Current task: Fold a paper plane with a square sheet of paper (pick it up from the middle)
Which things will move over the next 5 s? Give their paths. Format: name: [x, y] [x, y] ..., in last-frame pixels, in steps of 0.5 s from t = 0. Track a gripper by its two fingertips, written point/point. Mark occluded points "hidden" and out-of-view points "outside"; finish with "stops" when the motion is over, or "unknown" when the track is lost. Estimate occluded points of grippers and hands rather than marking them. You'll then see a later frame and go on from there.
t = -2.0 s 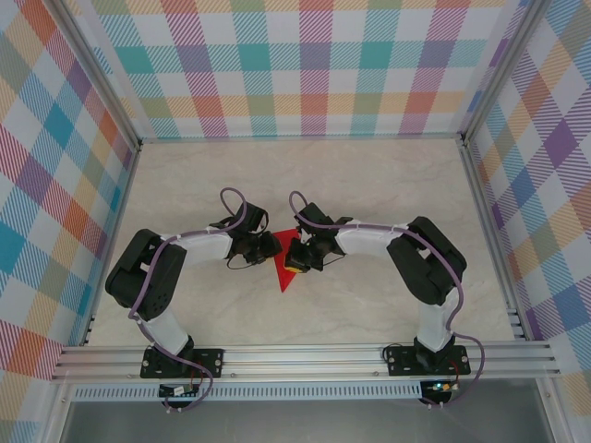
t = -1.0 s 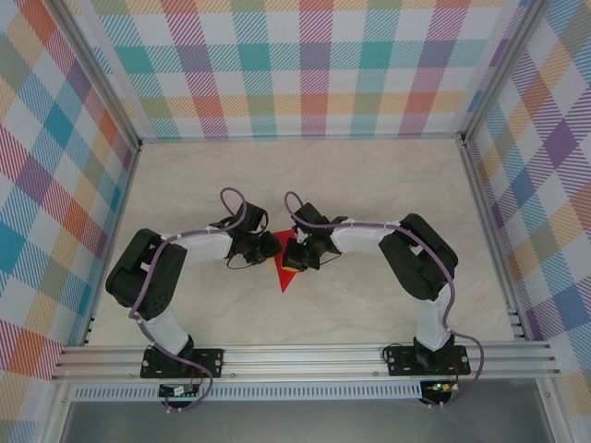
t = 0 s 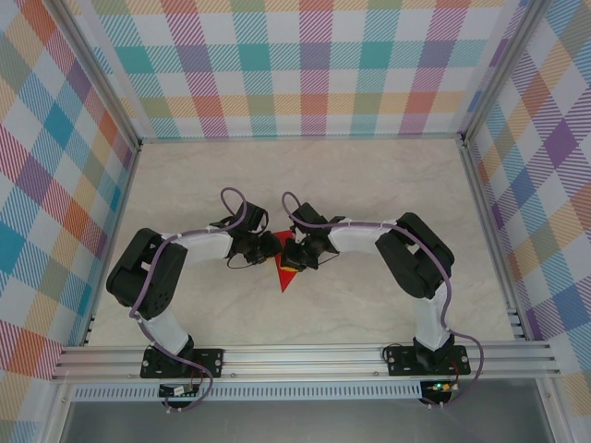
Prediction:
robot's left gripper: [275, 255]/[281, 252] [275, 254]/[281, 251] [257, 237]/[263, 233] [253, 247]/[259, 242] [257, 254]/[263, 248] [265, 256]/[268, 253] [277, 264]/[277, 264] stops

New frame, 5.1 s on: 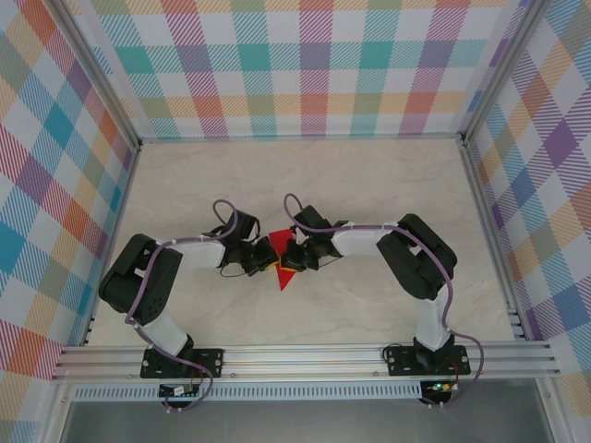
robot's right gripper: [283, 267]/[283, 267] [293, 265]/[293, 265] [295, 265]/[295, 265] [300, 261]/[300, 261] [304, 257]/[304, 257] [306, 254]/[306, 254] [298, 252]/[298, 252] [286, 279]/[286, 279] [286, 281]/[286, 281] [282, 285]/[282, 285] [281, 286]/[281, 286]

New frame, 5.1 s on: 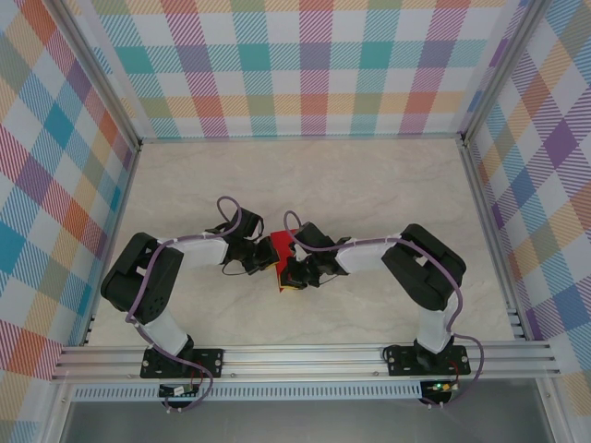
robot's left gripper: [277, 262]/[277, 262] [277, 262]/[277, 262] [277, 262]/[277, 262] [277, 262]/[277, 262] [277, 263]/[277, 263] [276, 269]/[278, 267] [285, 284]/[285, 284] stops
robot's right gripper: [281, 286]/[281, 286] [279, 289]/[279, 289] [278, 290]/[278, 290] [285, 276]/[285, 276] [291, 275]/[291, 275] [291, 275]/[291, 275] [290, 275]/[291, 275] [288, 275]/[288, 275] [288, 277]/[288, 277] [302, 259]/[302, 259] [304, 246]/[304, 246]

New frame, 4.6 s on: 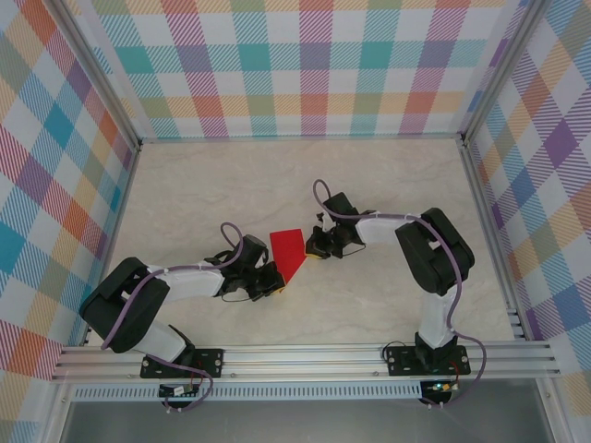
red folded paper: [287, 255] [287, 255] [286, 256] [286, 256] [285, 256] [285, 257] [285, 257] [291, 259] [297, 261] stops
robot's left gripper: [283, 287]/[283, 287] [283, 288]/[283, 288] [281, 288]/[281, 288] [286, 277]/[286, 277] [286, 283]/[286, 283] [284, 294]/[284, 294] [272, 280]/[276, 279] [257, 275]/[269, 271] [269, 272]/[278, 270] [284, 262]/[285, 262] [281, 265]/[281, 265]
robot's right gripper: [307, 253]/[307, 253] [297, 252]/[297, 252] [291, 268]/[291, 268] [291, 268]/[291, 268] [291, 269]/[291, 269] [290, 269]/[290, 269] [292, 258]/[293, 258] [291, 243]/[292, 243] [310, 254]/[315, 255] [312, 254]/[328, 260] [309, 260]/[324, 270]

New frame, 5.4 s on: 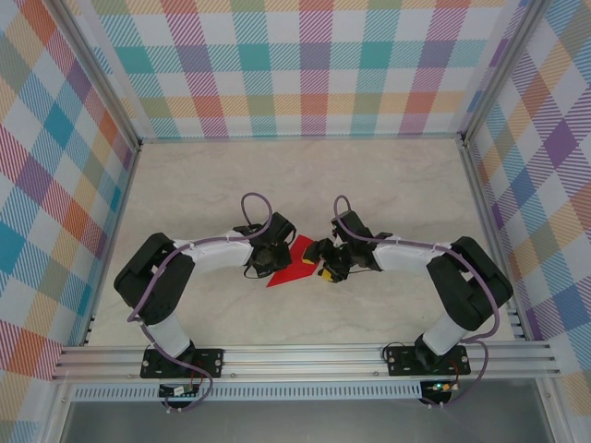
robot's left gripper: [281, 265]/[281, 265] [281, 265]/[281, 265] [281, 265]/[281, 265] [281, 265]/[281, 265] [281, 265]/[281, 265] [281, 265]/[281, 265] [281, 265]/[281, 265] [277, 266]/[285, 263] [271, 260]/[289, 259] [269, 258]/[283, 263] [276, 259]/[288, 268]
robot's right gripper: [305, 261]/[318, 273] [304, 265]/[317, 277] [302, 265]/[313, 275] [303, 266]/[312, 274] [302, 267]/[312, 276] [302, 263]/[311, 271] [302, 262]/[307, 267] [306, 268]/[306, 268] [306, 259]/[306, 259] [302, 254]/[302, 254] [301, 253]/[301, 253]

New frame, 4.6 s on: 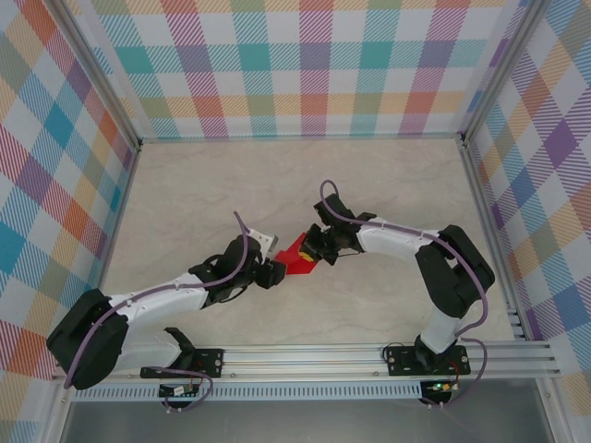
robot's left gripper: [269, 261]/[283, 267] [278, 260]/[288, 269] [282, 264]/[288, 270] [287, 271]/[290, 273] [292, 275]/[293, 275] [295, 275]/[296, 276] [297, 275]/[298, 275] [298, 277]/[298, 277] [298, 277]/[299, 277] [294, 278]/[300, 277] [285, 267]/[292, 265]
robot's right gripper: [302, 254]/[302, 254] [302, 253]/[302, 253] [302, 253]/[303, 254] [303, 247]/[316, 256] [310, 251]/[323, 259] [305, 259]/[316, 264] stops

